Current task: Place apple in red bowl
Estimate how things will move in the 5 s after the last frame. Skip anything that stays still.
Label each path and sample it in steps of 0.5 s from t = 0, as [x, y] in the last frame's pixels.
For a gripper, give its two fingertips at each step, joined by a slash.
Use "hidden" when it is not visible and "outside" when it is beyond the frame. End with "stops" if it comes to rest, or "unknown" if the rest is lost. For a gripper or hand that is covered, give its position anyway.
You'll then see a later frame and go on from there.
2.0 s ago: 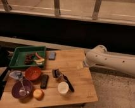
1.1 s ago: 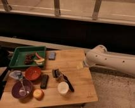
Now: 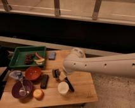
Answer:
robot's right gripper: [63, 78]/[74, 67] [54, 87]/[62, 72] [53, 88]/[61, 73] [46, 90]/[53, 74] [38, 95]/[43, 78] [32, 98]/[34, 81] [32, 99]/[34, 82] [34, 102]/[36, 86] [37, 103]/[38, 86] [37, 102]/[37, 86] [38, 100]/[38, 90]

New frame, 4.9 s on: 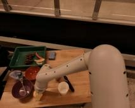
yellow-red apple: [38, 94] [38, 94] [39, 90] [43, 80] [44, 72] [40, 69] [36, 66] [34, 66] [34, 67] [34, 70] [34, 70]
robot's right gripper: [38, 100]/[38, 89] [37, 96]/[37, 93] [38, 90]/[38, 89] [44, 80]/[44, 79] [44, 71]/[44, 70] [37, 65]/[38, 64] [36, 65]/[36, 64] [34, 65]/[34, 64] [34, 67]/[34, 65] [33, 74]/[35, 65] [33, 74]/[35, 64]

